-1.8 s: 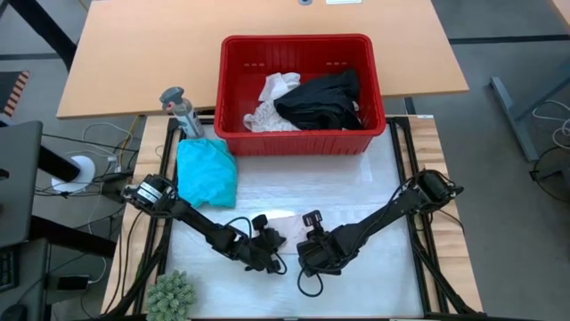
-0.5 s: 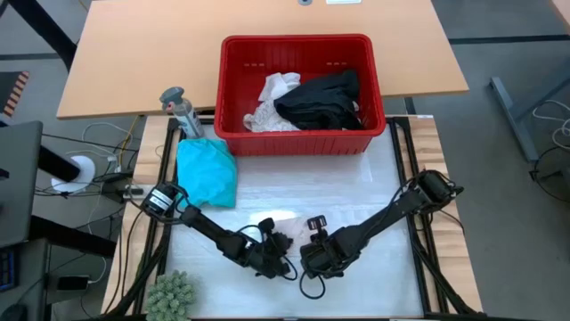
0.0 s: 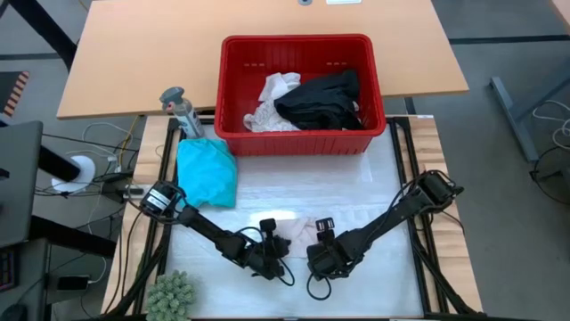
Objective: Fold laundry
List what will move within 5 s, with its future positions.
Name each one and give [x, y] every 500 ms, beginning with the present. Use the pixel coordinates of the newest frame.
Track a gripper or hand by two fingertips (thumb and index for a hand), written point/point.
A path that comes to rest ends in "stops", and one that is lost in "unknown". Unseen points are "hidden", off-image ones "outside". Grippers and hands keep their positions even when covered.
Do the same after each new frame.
small pale pink cloth: [298, 237] [300, 237] [297, 237] [295, 238] [292, 238] [286, 238] [281, 239] stops
robot's left gripper: [285, 241]/[285, 241] [284, 242]/[284, 242] [283, 243]/[283, 243] [283, 242]/[283, 242] [286, 242]/[286, 242] [288, 242]/[288, 242] [281, 243]/[281, 243] [266, 239]/[266, 239] [266, 241]/[266, 241] [269, 239]/[269, 239] [272, 240]/[272, 240]
robot's right gripper: [323, 251]/[321, 240] [329, 248]/[327, 239] [332, 237]/[332, 236] [329, 231]/[329, 230] [306, 234]/[306, 233] [290, 239]/[290, 238] [286, 238]/[286, 237] [282, 238]/[282, 237] [274, 237]/[274, 236] [272, 235]/[272, 234] [272, 232]/[270, 228]

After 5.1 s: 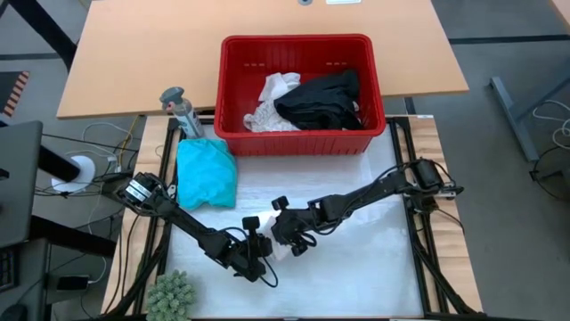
robot's left gripper: [272, 240]/[272, 240] [271, 239]/[271, 239] [271, 240]/[271, 240] [265, 235]/[265, 235] [277, 253]/[277, 253] [269, 240]/[269, 240] [269, 241]/[269, 241] [269, 241]/[269, 241] [272, 240]/[272, 240] [269, 230]/[270, 234] [262, 211]/[269, 224]
robot's right gripper: [273, 230]/[271, 226] [280, 234]/[276, 225] [280, 236]/[279, 233] [279, 235]/[278, 233] [278, 235]/[277, 233] [278, 233]/[277, 231] [293, 218]/[292, 214] [287, 222]/[285, 206] [286, 221]/[285, 205] [320, 222]/[318, 206] [352, 230]/[350, 211]

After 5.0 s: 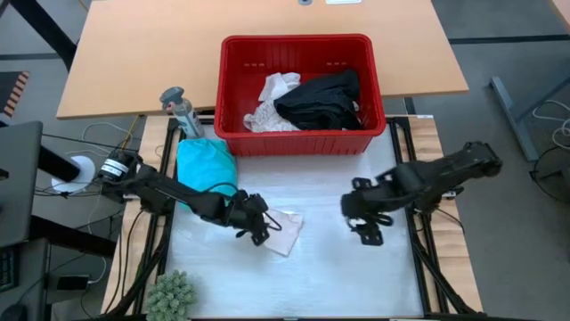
small pale pink cloth: [281, 232] [281, 232] [283, 232] [290, 233] [284, 226] [251, 199] [216, 170] [208, 168] [202, 163] stops
robot's left gripper: [262, 211]/[269, 224] [264, 216]/[273, 227] [264, 223]/[273, 234] [273, 235]/[274, 236] [279, 225]/[279, 225] [254, 197]/[254, 197] [209, 176]/[209, 176] [201, 174]/[201, 174] [195, 168]/[196, 168] [186, 170]/[194, 170] [214, 140]/[219, 141]
robot's right gripper: [352, 230]/[350, 211] [366, 230]/[366, 210] [368, 234]/[368, 214] [368, 236]/[368, 216] [369, 237]/[368, 217] [368, 237]/[368, 217] [368, 236]/[367, 215] [368, 234]/[367, 214] [365, 236]/[364, 216] stops

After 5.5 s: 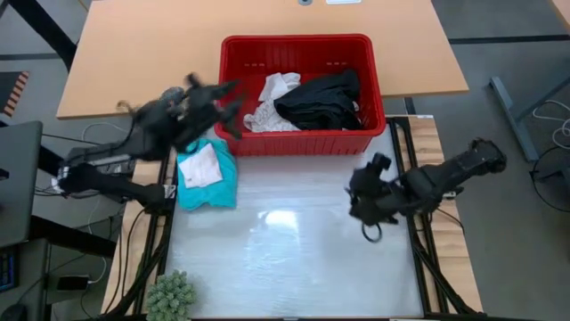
black shorts: [321, 103] [321, 103] [321, 103] [321, 103] [320, 103] [317, 101] [312, 98] [307, 95] [303, 89] [300, 80] [301, 85]
hand on the left: outside outside [265, 313]/[247, 290] [271, 302]/[260, 276] [271, 294]/[262, 270] [261, 296]/[252, 275] [249, 302]/[241, 281] [241, 301]/[233, 280] [237, 304]/[229, 284] [233, 310]/[226, 291] outside
robot's left gripper: [241, 79]/[249, 87] [280, 70]/[285, 77] [277, 69]/[283, 79] [294, 86]/[298, 100] [289, 99]/[292, 111] [280, 92]/[280, 92] [276, 56]/[276, 56] [272, 47]/[272, 47] [269, 36]/[269, 36] [266, 18]/[266, 18] outside
robot's right gripper: [345, 185]/[353, 167] [353, 116]/[367, 101] [365, 100]/[379, 91] [363, 110]/[376, 101] [363, 112]/[376, 102] [361, 111]/[374, 101] [345, 106]/[356, 94] [313, 118]/[323, 105] [317, 113]/[328, 103] [331, 82]/[332, 82] [358, 48]/[359, 47]

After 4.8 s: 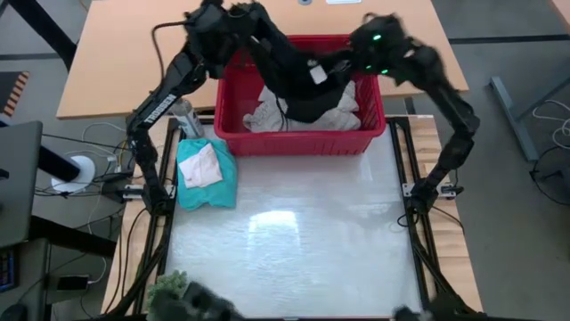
black shorts: [298, 73] [305, 102] [312, 131] [310, 171] [302, 219] [294, 267] [288, 246] [284, 218] [281, 292] [292, 308] [299, 290]
robot's left gripper: [252, 4]/[252, 4] [248, 17]/[248, 17] [250, 78]/[250, 78] [222, 151]/[222, 151] [205, 214]/[205, 214] [192, 295]/[192, 295] [223, 190]/[223, 190] [227, 204]/[227, 204] [187, 297]/[187, 297] [205, 306]/[205, 306] [228, 262]/[228, 262]
robot's right gripper: [347, 51]/[348, 50] [373, 53]/[373, 52] [388, 82]/[388, 81] [370, 173]/[370, 172] [368, 253]/[367, 252] outside [353, 204]/[354, 204] [347, 209]/[348, 209] [378, 319]/[378, 318] [374, 309]/[374, 308] [370, 251]/[371, 249]

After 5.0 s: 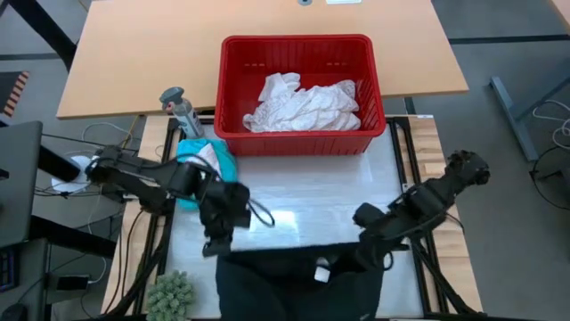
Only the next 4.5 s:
black shorts: [299, 290] [295, 262] [295, 248] [296, 243] stops
robot's left gripper: [228, 262]/[228, 262] [242, 194]/[242, 194] [235, 176]/[235, 177] [242, 165]/[245, 174] [245, 150]/[247, 163] [262, 168]/[258, 181] [267, 175]/[262, 187] [264, 180]/[260, 192] [272, 182]/[267, 193] [269, 189]/[263, 200]
robot's right gripper: [370, 251]/[371, 249] [355, 205]/[356, 204] [350, 179]/[353, 176] [348, 171]/[357, 162] [348, 168]/[356, 158] [332, 193]/[329, 180] [325, 191]/[320, 180] [330, 191]/[324, 181] [326, 193]/[320, 183] [324, 192]/[318, 182]

